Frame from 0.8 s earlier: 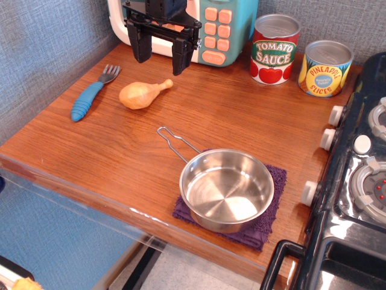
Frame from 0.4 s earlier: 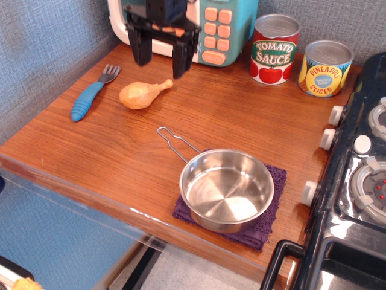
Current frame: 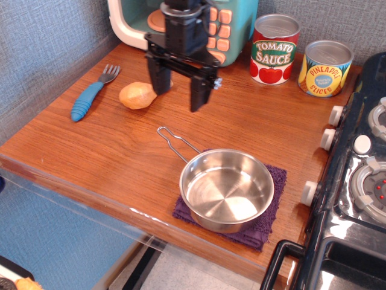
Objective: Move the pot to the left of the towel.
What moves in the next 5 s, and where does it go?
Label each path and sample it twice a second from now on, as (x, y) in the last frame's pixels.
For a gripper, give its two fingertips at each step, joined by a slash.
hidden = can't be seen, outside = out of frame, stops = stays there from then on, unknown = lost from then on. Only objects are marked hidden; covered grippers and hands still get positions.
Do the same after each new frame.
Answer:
small steel pot with wire handle: (225, 189) (225, 189) (225, 189) (225, 189) (223, 187) (214, 180) (194, 157) (156, 122) (101, 128) (77, 136) (81, 143)
folded purple towel: (230, 198) (230, 198) (230, 198) (230, 198) (230, 197) (224, 191) (220, 188) stops
black robot gripper: (161, 94)/(195, 111) (190, 148)/(224, 183) (213, 198)/(245, 245) (215, 205)/(247, 249) (226, 204)/(249, 233) (226, 202)/(239, 219) (214, 178)/(222, 188) (180, 134)/(187, 142) (123, 138)/(130, 145) (98, 146)/(106, 153) (104, 155)/(120, 166)

